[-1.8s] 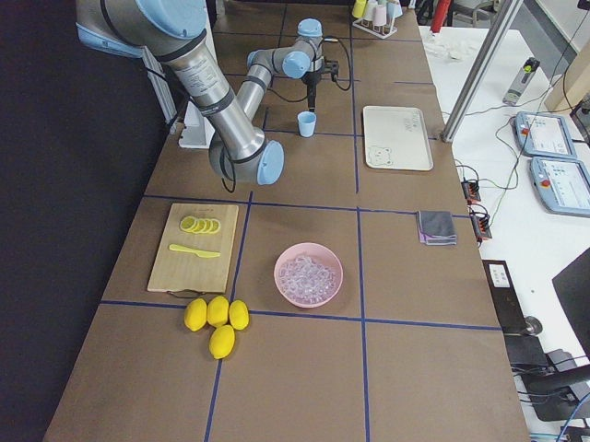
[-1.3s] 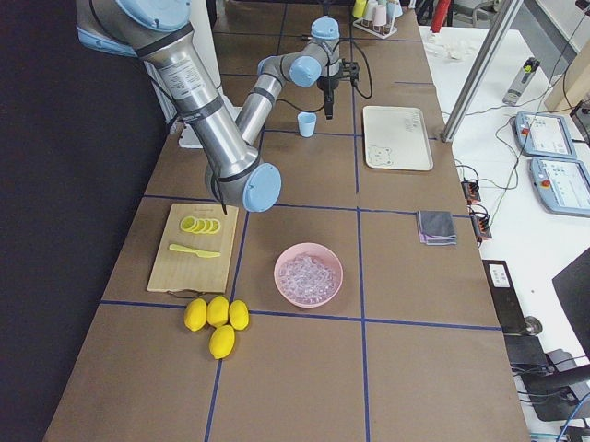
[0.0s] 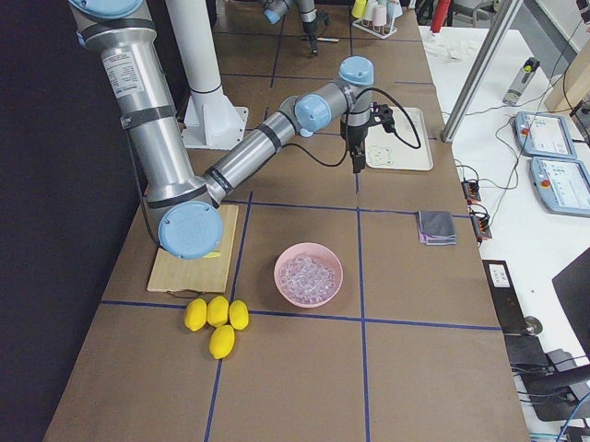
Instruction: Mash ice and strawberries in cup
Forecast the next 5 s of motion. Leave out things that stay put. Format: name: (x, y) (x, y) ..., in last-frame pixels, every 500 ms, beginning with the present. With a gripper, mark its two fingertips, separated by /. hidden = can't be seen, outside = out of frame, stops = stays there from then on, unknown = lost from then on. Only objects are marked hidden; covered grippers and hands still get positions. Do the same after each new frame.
robot's left gripper: (313, 48)/(315, 56) (312, 50)/(314, 57) (313, 51)/(314, 58) (313, 53)/(314, 56) (313, 51)/(314, 54) (321, 55)/(323, 59) (308, 82)/(310, 86) (306, 106)/(308, 110) (304, 114)/(306, 118) (304, 113)/(306, 118) (306, 105)/(312, 115)
robot's right gripper: (350, 151)/(357, 172) (349, 152)/(356, 173) (348, 151)/(355, 172) (348, 151)/(355, 172) (347, 156)/(354, 178) (342, 187)/(351, 211) (339, 227)/(347, 256) (340, 238)/(348, 267) stops

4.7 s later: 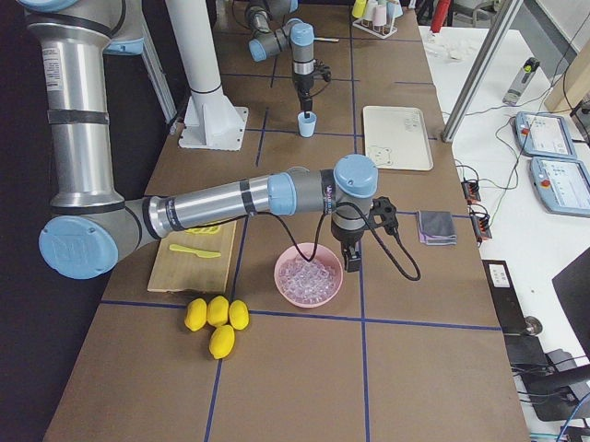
robot's left gripper: (304, 111)/(307, 118) (312, 98)/(317, 108) (319, 73)/(320, 84) (326, 48)/(324, 58) (328, 28)/(325, 39) (327, 29)/(325, 38) (328, 28)/(327, 37) (329, 30)/(328, 38) stops

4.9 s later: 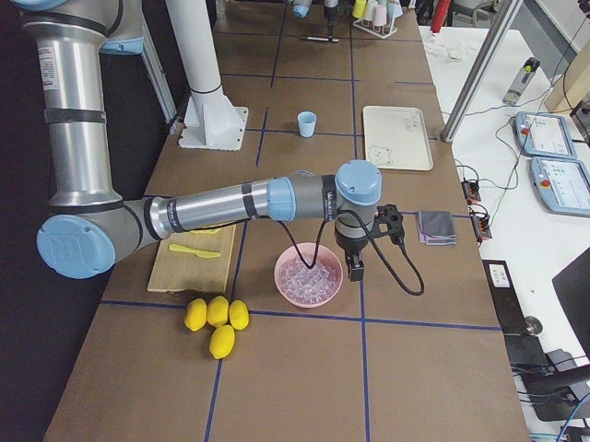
metal muddler with black tip: (320, 38) (320, 38) (320, 38) (320, 38) (320, 38) (320, 38) (321, 38) (322, 38) (330, 34) (346, 25) (362, 16)
robot's left gripper: (330, 33)/(329, 42) (329, 34)/(328, 43) (329, 35)/(328, 43) (329, 35)/(328, 43) (328, 35)/(328, 43) (328, 37)/(328, 43) (328, 40)/(328, 43) (329, 40)/(328, 43) (335, 37)/(334, 39) (359, 24)/(357, 26) (376, 12)/(374, 14)

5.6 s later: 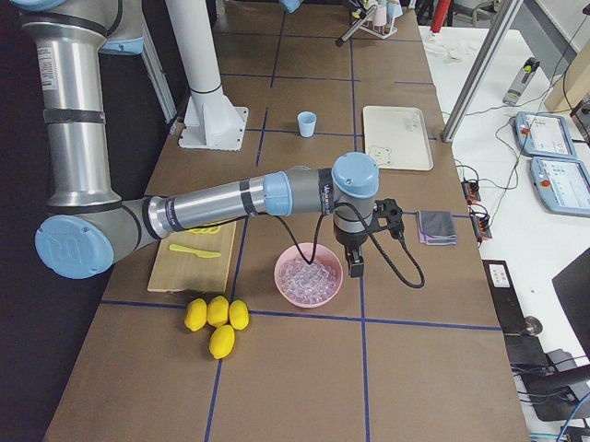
metal muddler with black tip: (356, 26) (339, 46) (323, 65) (322, 76) (321, 86) (318, 93) (315, 96) stops
robot's left gripper: (368, 17)/(366, 19) (353, 28)/(350, 29) (334, 54)/(330, 55) (332, 69)/(328, 70) (331, 78)/(328, 79) (326, 83)/(323, 84) (325, 86)/(322, 87) (325, 87)/(322, 88) (325, 90)/(322, 91) stops

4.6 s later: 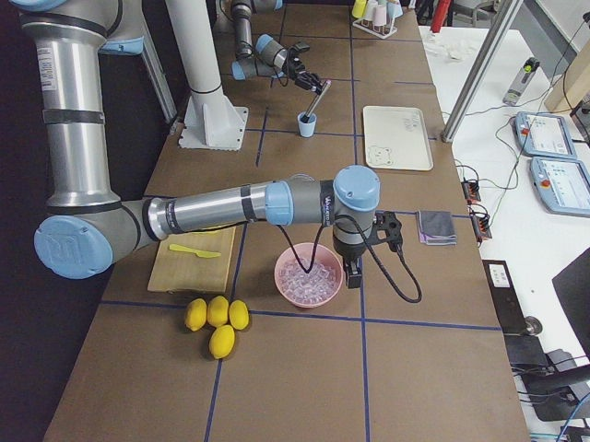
metal muddler with black tip: (317, 102) (317, 100) (323, 92) (339, 74) (341, 58) (336, 44) (330, 31) (325, 33) (319, 34) stops
robot's left gripper: (326, 92)/(322, 94) (326, 93)/(322, 94) (329, 81)/(325, 82) (346, 59)/(343, 60) (367, 51)/(365, 52) (357, 36)/(358, 36) (338, 33)/(339, 33) (329, 34)/(329, 36) stops

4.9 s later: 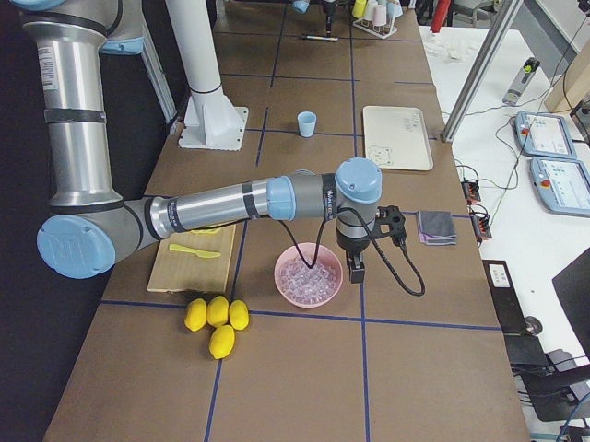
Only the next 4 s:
robot's left gripper: (328, 34)/(327, 37) (330, 29)/(328, 37) (330, 24)/(328, 31) outside/(332, 3) outside stops
robot's right gripper: (348, 247)/(354, 278) (348, 244)/(354, 275) (347, 244)/(354, 275) (346, 246)/(351, 278) (342, 250)/(347, 282) (333, 259)/(335, 292) (332, 276)/(335, 310) (333, 281)/(336, 315) (333, 282)/(336, 316)

